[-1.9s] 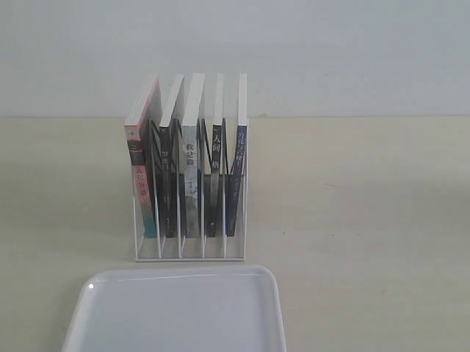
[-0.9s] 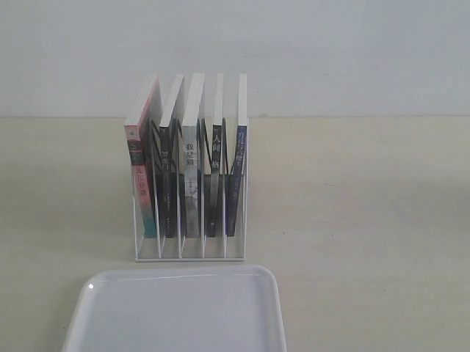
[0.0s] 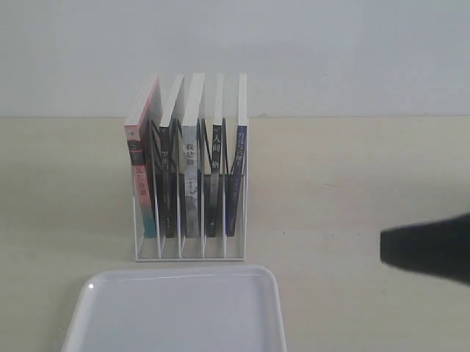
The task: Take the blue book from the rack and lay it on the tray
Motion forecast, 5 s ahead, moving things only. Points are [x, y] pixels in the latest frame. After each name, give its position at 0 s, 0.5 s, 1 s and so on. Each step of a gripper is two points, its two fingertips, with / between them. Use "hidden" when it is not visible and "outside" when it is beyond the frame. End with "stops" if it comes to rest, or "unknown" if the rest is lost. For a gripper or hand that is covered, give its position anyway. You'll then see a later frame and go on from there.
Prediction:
robot's right gripper: [382, 239]/[382, 240] [429, 50]/[429, 51] outside [469, 159]/outside outside [325, 137]/[327, 136] [169, 91]/[210, 83] [184, 96]/[219, 92] [192, 111]/[225, 106] [193, 122]/[222, 117] [203, 120]/[211, 119]

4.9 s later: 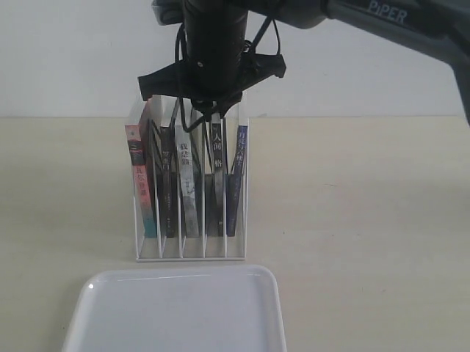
black book with white title: [218, 154] [219, 149] [220, 124] [221, 104] [221, 94] [221, 93] [220, 128] [218, 167] stops
robot's right gripper: [203, 120]/[211, 118] [207, 115]/[216, 114] [209, 81]/[218, 81] [214, 39]/[225, 39] [213, 30]/[223, 30] [211, 32]/[221, 32] [205, 90]/[214, 89] [191, 91]/[222, 88] [187, 41]/[220, 39] [126, 42]/[165, 43] [136, 101]/[169, 98]

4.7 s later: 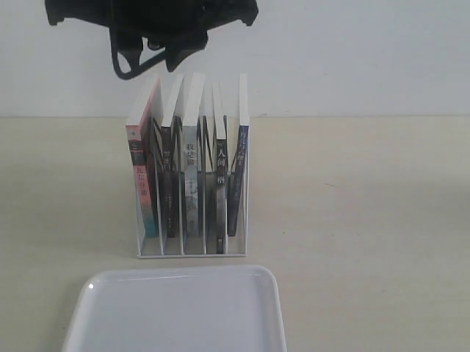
dark brown book: [172, 155] [172, 155] [172, 155] [172, 155] [174, 155] [175, 143] [176, 133] [176, 136] [175, 150] [172, 160] [171, 167]
robot's right gripper: [125, 69]/[162, 69] [150, 97]/[182, 94] [140, 114]/[170, 112] [147, 126]/[175, 123] [159, 132]/[168, 131] [160, 121]/[169, 120] [165, 88]/[175, 88] [162, 91]/[172, 91] [160, 114]/[169, 113] [157, 133]/[166, 132] [141, 130]/[174, 129]

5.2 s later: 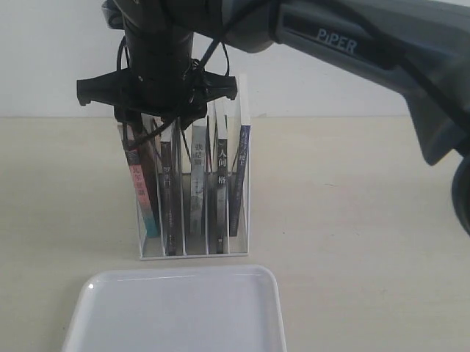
blue book: [239, 155] [239, 155] [239, 155] [239, 155] [239, 155] [239, 150] [243, 132] [250, 92] [267, 48] [266, 22] [290, 42]
robot's right gripper: [134, 130]/[178, 128] [129, 49]/[183, 54] [185, 28]/[206, 26] [227, 85]/[261, 80] [224, 116]/[256, 110] [228, 121]/[237, 119] [233, 90]/[242, 89] [248, 27]/[260, 27] outside outside outside

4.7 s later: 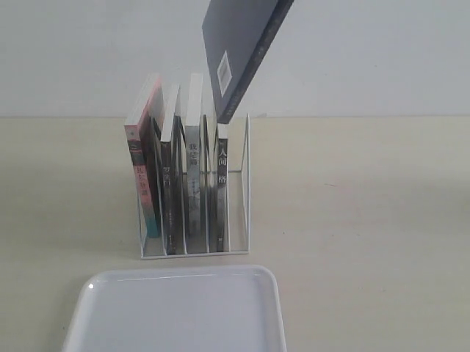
blue book: [248, 22] [328, 60] [347, 186] [305, 245] [285, 261] [280, 272] [272, 288] [264, 300] [258, 302] [246, 302] [238, 302]
robot's right gripper: outside outside [357, 120]/[373, 119] [316, 176]/[330, 176] [291, 198]/[304, 199] [282, 212]/[295, 211] [267, 226]/[282, 225] [239, 232]/[253, 231] [241, 240]/[254, 237] [226, 241]/[239, 238] [205, 241]/[218, 239]

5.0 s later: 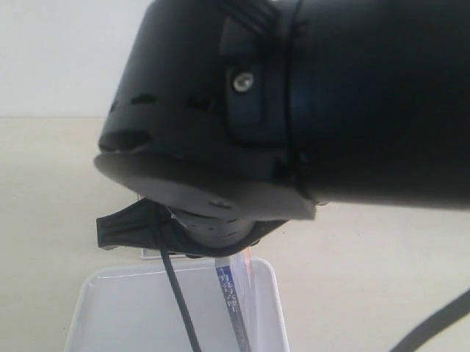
blue book: [238, 302] [229, 317] [173, 328] [163, 330] stops
robot's right gripper: [205, 241]/[218, 239] [167, 259]/[213, 251] [121, 247]/[171, 241] [99, 204]/[155, 198] [227, 219]/[229, 218] [258, 278]/[259, 276] [336, 238]/[337, 238] [438, 233]/[439, 233] outside outside outside

